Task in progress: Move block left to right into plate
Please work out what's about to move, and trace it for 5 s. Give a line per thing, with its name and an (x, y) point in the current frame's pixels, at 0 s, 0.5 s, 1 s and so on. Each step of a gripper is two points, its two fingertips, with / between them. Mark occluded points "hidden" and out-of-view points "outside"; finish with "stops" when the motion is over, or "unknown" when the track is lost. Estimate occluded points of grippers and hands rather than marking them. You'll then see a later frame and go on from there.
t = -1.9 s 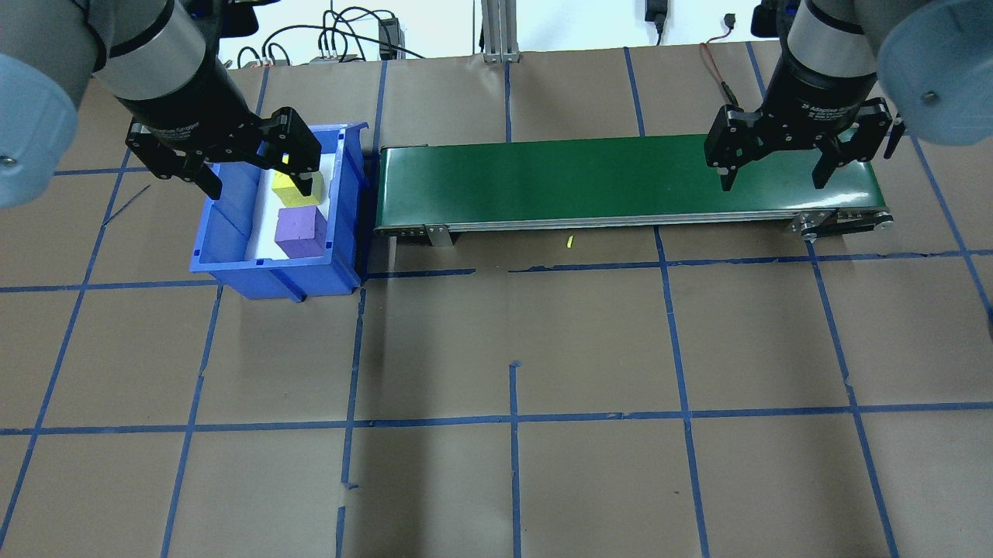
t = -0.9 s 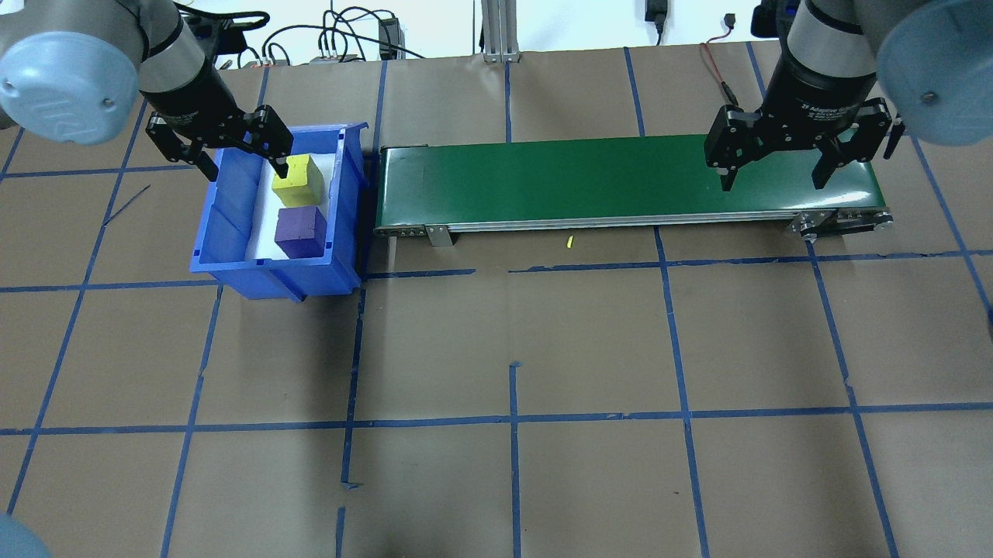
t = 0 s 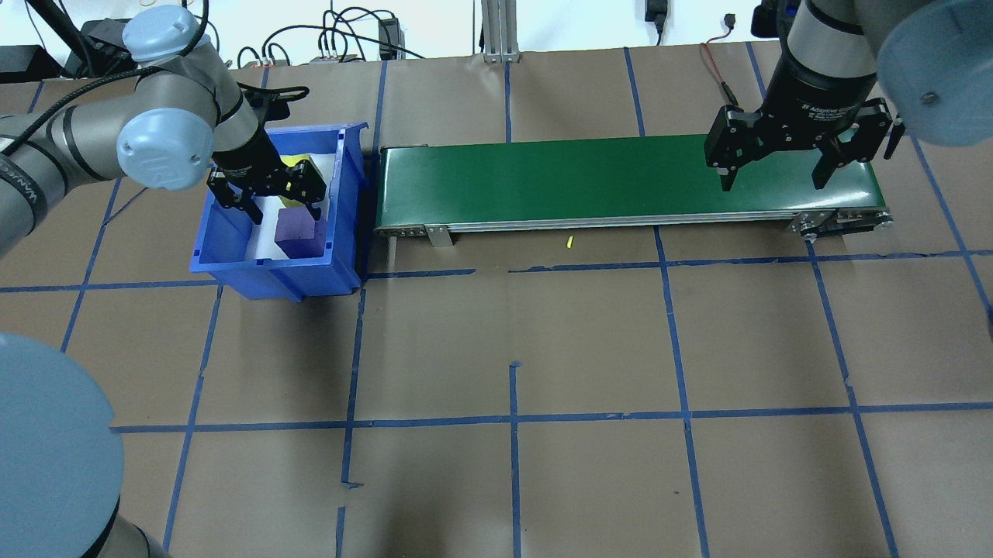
purple block: (301, 231) (300, 232) (287, 212) (283, 165) (362, 136) (397, 159) (420, 169) (440, 171) (460, 171) (480, 170) (501, 168)
robot's left gripper: (264, 221)/(316, 217) (293, 238)/(312, 236) (282, 217)/(299, 215) (267, 169)/(288, 167) (353, 139)/(373, 139) (376, 157)/(421, 158) (384, 159)/(439, 161) (328, 131)/(387, 130) (268, 148)/(323, 146) (273, 172)/(307, 170) (282, 180)/(301, 178)
robot's right gripper: (727, 184)/(813, 183) (727, 185)/(813, 183) (727, 185)/(813, 184) (727, 185)/(813, 183) (725, 187)/(811, 185) (725, 188)/(810, 186) (711, 175)/(792, 178) (643, 136)/(706, 148) (600, 113)/(650, 134) (582, 112)/(627, 139) (582, 120)/(626, 148)

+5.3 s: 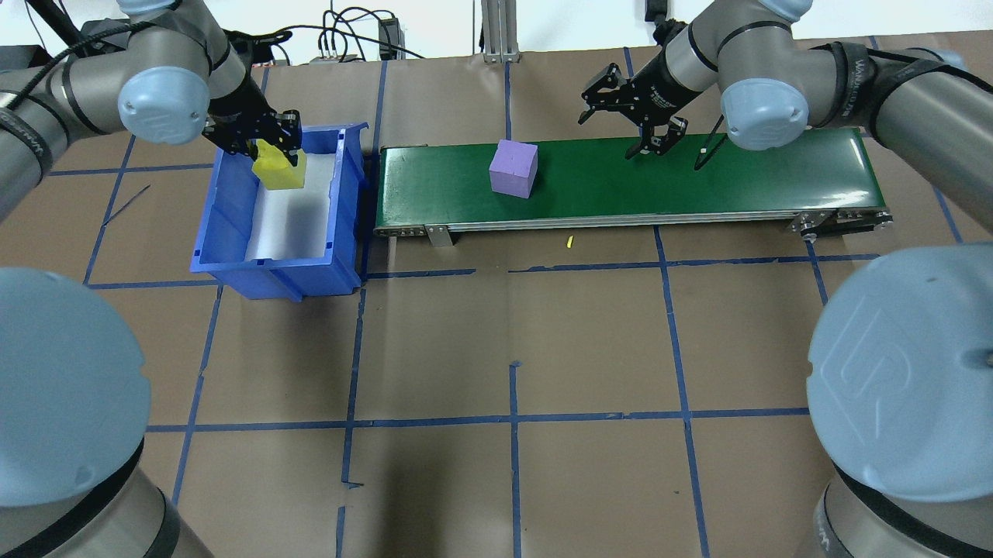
purple block: (514, 167) (535, 167) (557, 166) (577, 166) (596, 164) (625, 167) (727, 144) (856, 138) hidden hidden hidden
yellow block: (279, 164) (270, 150) (312, 146) (358, 152) (399, 161) (407, 170) (425, 174) (444, 173) (464, 172) (485, 171) (505, 171)
robot's left gripper: (270, 164)/(289, 163) (257, 149)/(280, 147) (297, 146)/(321, 143) (344, 152)/(367, 149) (386, 161)/(412, 158) (377, 168)/(431, 163) (370, 159)/(428, 154) (310, 152)/(378, 145) (250, 181)/(329, 171) (205, 189)/(290, 190) (203, 187)/(286, 183)
robot's right gripper: (582, 121)/(625, 154) (582, 127)/(624, 162) (580, 129)/(622, 163) (578, 127)/(620, 161) (574, 135)/(613, 165) (605, 169)/(620, 176) (690, 143)/(710, 143) (934, 175)/(957, 166) outside outside outside

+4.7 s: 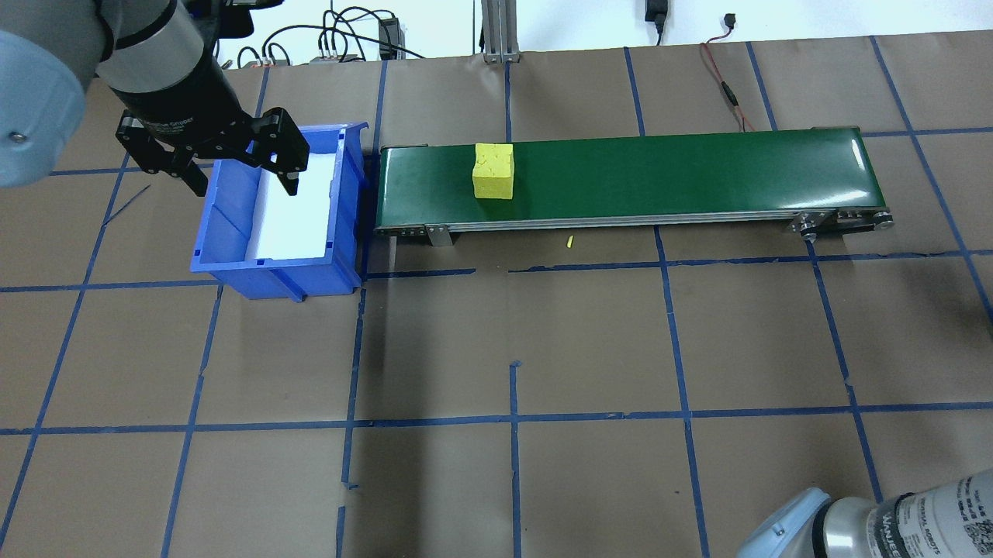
yellow block: (493, 171) (514, 171) (534, 169) (554, 169) (576, 168) (597, 166) (618, 166) (639, 165) (661, 164) (696, 159) (805, 157)
robot's left gripper: (205, 189)/(290, 188) (203, 188)/(286, 181) (195, 197)/(279, 189) (186, 204)/(272, 196) stops
robot's right gripper: outside outside (871, 187)/(937, 181) (740, 150)/(799, 158) (680, 131)/(732, 149) (659, 126)/(707, 148) (656, 122)/(702, 146) (646, 123)/(692, 147) (642, 135)/(682, 155) (665, 165)/(684, 170) (790, 162)/(808, 158)

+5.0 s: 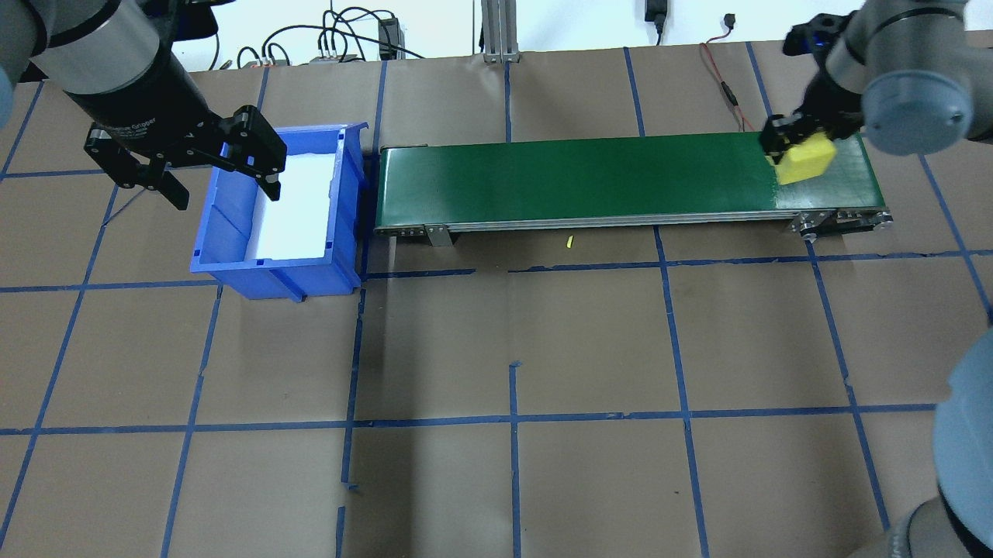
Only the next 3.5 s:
robot's right gripper: (790, 162)/(808, 158) outside outside outside outside outside (858, 187)/(936, 190) (711, 179)/(790, 187)

